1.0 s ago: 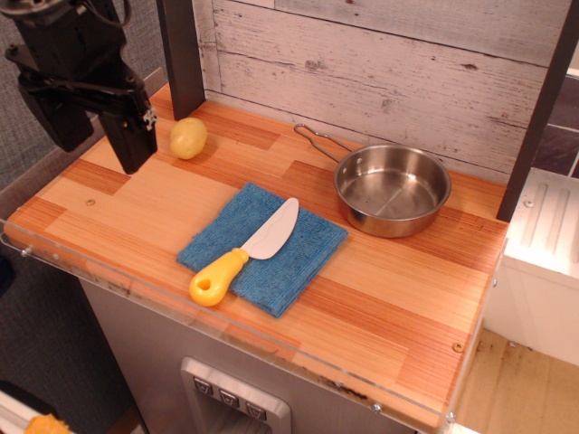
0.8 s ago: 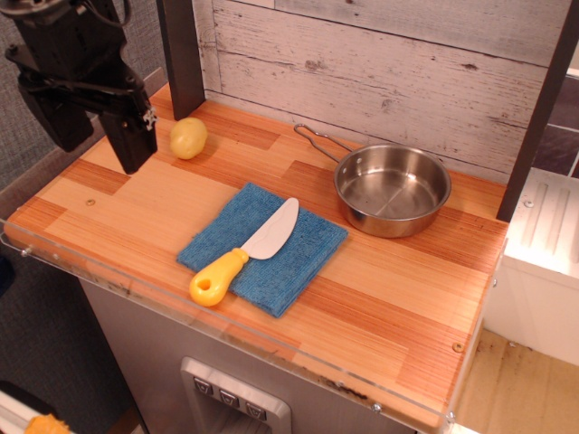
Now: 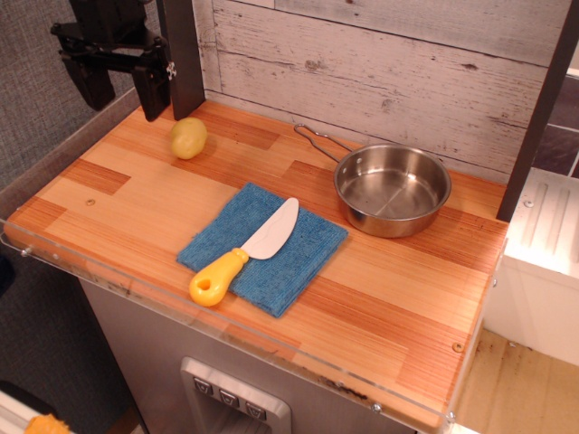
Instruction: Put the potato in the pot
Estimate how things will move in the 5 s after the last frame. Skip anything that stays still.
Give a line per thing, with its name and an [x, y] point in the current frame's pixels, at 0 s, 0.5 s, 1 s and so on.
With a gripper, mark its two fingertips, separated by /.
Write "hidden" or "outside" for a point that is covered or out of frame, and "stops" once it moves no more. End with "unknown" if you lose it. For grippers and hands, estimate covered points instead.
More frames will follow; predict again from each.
yellow potato: [188, 138] [188, 138] [188, 138] [187, 138] [185, 114] [280, 89] [377, 101] [383, 145] [413, 184] [420, 190] [420, 190]
black robot gripper: [100, 109]/[152, 119] [119, 116]/[172, 126] [148, 128]/[202, 136] [165, 145]/[207, 152] [167, 125]/[208, 132] [259, 101]/[305, 110] [348, 112]/[401, 126] [341, 136]/[401, 145] [331, 149]/[397, 155] [248, 94]/[317, 101] [158, 103]/[224, 120]

